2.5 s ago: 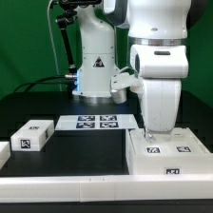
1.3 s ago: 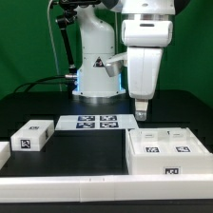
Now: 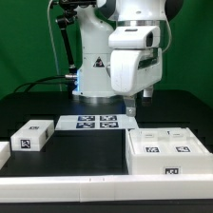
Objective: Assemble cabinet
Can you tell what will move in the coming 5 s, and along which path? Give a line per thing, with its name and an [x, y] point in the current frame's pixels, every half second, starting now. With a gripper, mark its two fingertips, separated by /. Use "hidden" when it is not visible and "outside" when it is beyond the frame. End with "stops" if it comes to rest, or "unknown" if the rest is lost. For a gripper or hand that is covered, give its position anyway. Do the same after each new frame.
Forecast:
gripper: [133, 115]/[145, 107] [131, 115]/[148, 107] [126, 117]/[159, 111] [129, 117]/[168, 113] [131, 119]/[170, 116] [129, 123]/[168, 121] [132, 138]/[172, 135] [132, 138]/[172, 135] [135, 145]/[175, 143] [136, 148]/[175, 145] [147, 148]/[158, 147]

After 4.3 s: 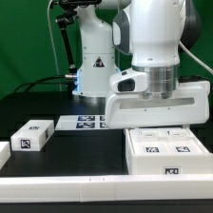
white cabinet body with doors: [165, 152] [165, 152] [166, 152] [166, 151] [165, 148] [165, 146] [163, 140] [161, 139] [157, 134] [152, 135] [138, 137]
gripper: [136, 148]/[175, 145] [139, 148]/[167, 146] [148, 148]/[158, 147] [148, 147]/[157, 146] [146, 131]/[156, 130] [145, 132]/[155, 131] [145, 112]/[155, 111] [143, 111]/[154, 110] [144, 98]/[154, 97] [140, 94]/[151, 93] [143, 91]/[152, 90]

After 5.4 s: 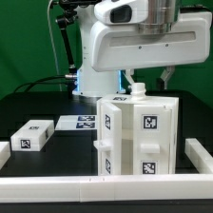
gripper: [142, 91]/[153, 90] [117, 97]/[157, 94] [108, 99]/[148, 97] [87, 100]/[126, 99] [55, 106]/[94, 105] [51, 108]/[89, 107] [27, 111]/[64, 111] [19, 113]/[56, 114] [13, 118]/[49, 119] [16, 124]/[52, 125] [16, 129]/[52, 129]

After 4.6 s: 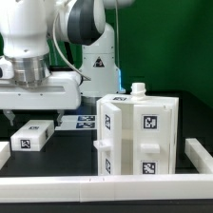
white rectangular cabinet top: [33, 135] [33, 135] [34, 135] [46, 125] [59, 112] [74, 97] [88, 84] [98, 77] [117, 61] [124, 62] [138, 70]
gripper: [16, 125]/[52, 126] [17, 129]/[52, 129] [21, 130]/[47, 130] [22, 129]/[48, 129] [47, 105]/[74, 104] [50, 104]/[77, 102] [76, 74]/[106, 73] [77, 75]/[107, 74] [99, 53]/[132, 51] [104, 54]/[137, 52] [114, 64]/[148, 62]

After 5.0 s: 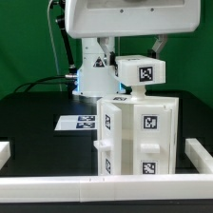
white rectangular cabinet top: [138, 70] [142, 77] [144, 82] [144, 84] [143, 85] [143, 85] [143, 85] [143, 85] [143, 85] [140, 85] [136, 86]
gripper: [114, 64]/[148, 62] [117, 70]/[150, 67] [118, 77]/[151, 74] [118, 81]/[152, 78] [115, 82]/[155, 78] [110, 79]/[158, 75] [104, 73]/[151, 70] [108, 81]/[155, 78] [111, 87]/[155, 83] [117, 86]/[150, 84] [119, 85]/[154, 86]

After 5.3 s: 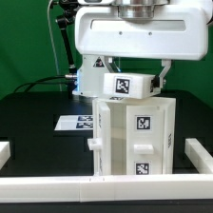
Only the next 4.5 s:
white cabinet body with doors: [133, 137] [133, 137] [134, 137] [139, 136] [142, 135] stops
white rectangular cabinet top: [132, 86] [132, 85] [135, 84] [141, 83] [145, 84] stops
gripper: [121, 84]/[155, 87] [126, 83]/[154, 88] [133, 82]/[152, 89] [143, 81]/[156, 89] [148, 79]/[160, 89] [147, 68]/[163, 77] [141, 69]/[177, 75] [133, 70]/[182, 71] [131, 71]/[181, 67] [139, 71]/[178, 65]

